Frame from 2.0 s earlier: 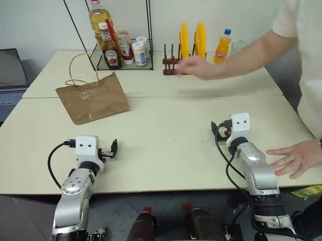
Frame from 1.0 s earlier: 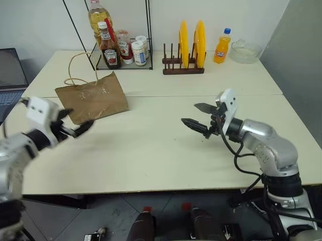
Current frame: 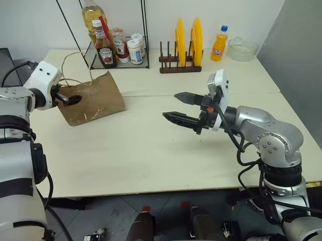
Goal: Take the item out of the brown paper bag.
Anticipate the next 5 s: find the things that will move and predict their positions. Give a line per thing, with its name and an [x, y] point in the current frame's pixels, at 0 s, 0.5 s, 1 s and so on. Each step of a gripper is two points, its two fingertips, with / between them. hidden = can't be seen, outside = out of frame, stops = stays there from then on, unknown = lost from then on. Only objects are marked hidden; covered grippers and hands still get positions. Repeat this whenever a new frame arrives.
brown paper bag: [91, 99] [92, 100] [95, 101] [97, 102] [123, 102] [149, 104] [150, 97] [150, 98] [149, 97] [153, 98] [154, 99]
left gripper: [68, 85]/[82, 97] [76, 90]/[93, 103] [80, 94]/[93, 107] [87, 94]/[88, 96] [117, 88]/[119, 91] [143, 90]/[145, 92] [145, 82]/[147, 85] [145, 83]/[146, 85] [145, 83]/[147, 85] [148, 83]/[150, 86] [146, 81]/[149, 90]
right gripper: [163, 114]/[174, 95] [164, 111]/[176, 94] [164, 109]/[177, 92] [165, 108]/[178, 91] [170, 109]/[182, 92] [176, 110]/[187, 92] [177, 112]/[187, 95] [177, 115]/[188, 97] [177, 115]/[189, 98] [178, 115]/[190, 98] [180, 115]/[192, 99]

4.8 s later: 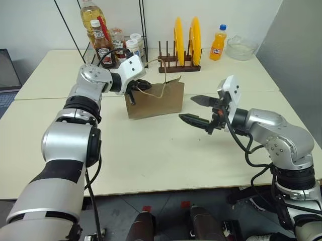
brown paper bag: [154, 99] [153, 99] [153, 99] [153, 101] [157, 116] [153, 124] [160, 126] stops
left gripper: [150, 84]/[152, 87] [138, 76]/[145, 94] [118, 64]/[131, 83] [126, 70]/[139, 87] [143, 95]/[146, 113] [132, 97]/[129, 119] [116, 142]/[123, 161] [119, 163]/[128, 182] [122, 166]/[131, 185] [125, 165]/[134, 184] [125, 165]/[133, 185]
right gripper: [179, 115]/[190, 98] [181, 116]/[194, 100] [194, 116]/[209, 99] [200, 115]/[219, 99] [203, 114]/[222, 99] [195, 148]/[203, 123] [182, 169]/[176, 143] [181, 172]/[175, 147] [178, 169]/[174, 144] [175, 164]/[173, 138] [180, 165]/[176, 140]

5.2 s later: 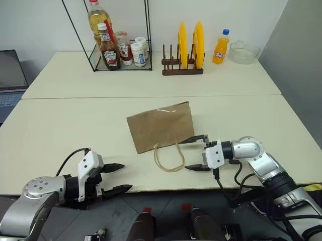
right gripper: [184, 167]/[178, 144] [181, 165]/[176, 143] [182, 166]/[177, 143] [178, 164]/[175, 139] [181, 165]/[177, 141] [184, 169]/[179, 144] [185, 169]/[180, 145] [182, 169]/[177, 144] [179, 169]/[176, 144] [176, 166]/[174, 141] [175, 162]/[174, 138]

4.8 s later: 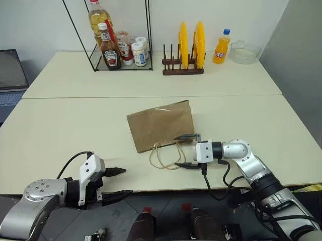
brown paper bag: [162, 126] [162, 127] [162, 127] [162, 128] [161, 128] [162, 128] [161, 129] [158, 130] [156, 126] [155, 122] [155, 120]
left gripper: [126, 170]/[133, 191] [126, 170]/[133, 191] [126, 170]/[133, 191] [126, 170]/[133, 191] [126, 171]/[133, 192] [125, 173]/[133, 194] [125, 172]/[133, 193] [125, 171]/[133, 192] [126, 170]/[134, 190] [139, 160]/[148, 176] [150, 154]/[159, 161]
right gripper: [174, 164]/[173, 139] [177, 161]/[176, 137] [179, 158]/[178, 135] [182, 155]/[179, 134] [175, 159]/[169, 140] [174, 163]/[166, 145] [172, 162]/[166, 146] [166, 160]/[162, 147] [161, 144]/[160, 139] [157, 128]/[156, 125] [156, 123]/[155, 120]

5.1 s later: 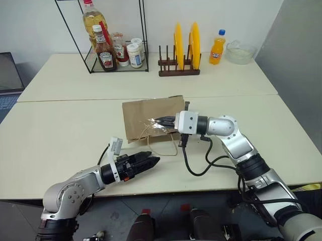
left gripper: [152, 153]/[160, 158] [156, 150]/[164, 155] [158, 146]/[164, 150] [160, 143]/[164, 145] [165, 144]/[167, 145] [153, 152]/[154, 153] [153, 156]/[154, 158] [154, 156]/[155, 158] [141, 153]/[147, 159] [108, 137]/[120, 150] [157, 116]/[162, 132]
right gripper: [155, 122]/[154, 119] [155, 122]/[154, 120] [155, 123]/[155, 121] [157, 124]/[157, 121] [158, 124]/[157, 122] [153, 106]/[152, 103] [151, 96]/[150, 94] [152, 77]/[152, 75] [150, 74]/[151, 72] [151, 79]/[152, 77] [155, 83]/[155, 81]

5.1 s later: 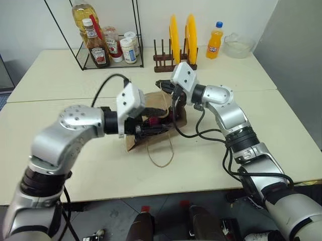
brown paper bag: [153, 119] [156, 116] [154, 116] [154, 115] [152, 114] [145, 107] [144, 105] [148, 109] [153, 113] stops
cola bottle with red label: [155, 120] hidden hidden hidden hidden [147, 105] [148, 107] [152, 110] [155, 114] stops
left gripper: [167, 112]/[170, 128] [174, 117]/[175, 120] [153, 101]/[154, 103] [148, 124]/[148, 126] [136, 140]/[137, 142] [124, 123]/[125, 125] [120, 116]/[121, 118] [121, 116]/[122, 118] [122, 116]/[122, 118] [143, 117]/[144, 119] [168, 123]/[169, 125]
right gripper: [155, 84]/[156, 82] [156, 85]/[157, 83] [157, 84]/[158, 82] [157, 84]/[157, 82] [157, 83]/[157, 81] [157, 82]/[157, 80] [156, 82]/[157, 79] [154, 80]/[155, 77] [152, 78]/[153, 75] stops

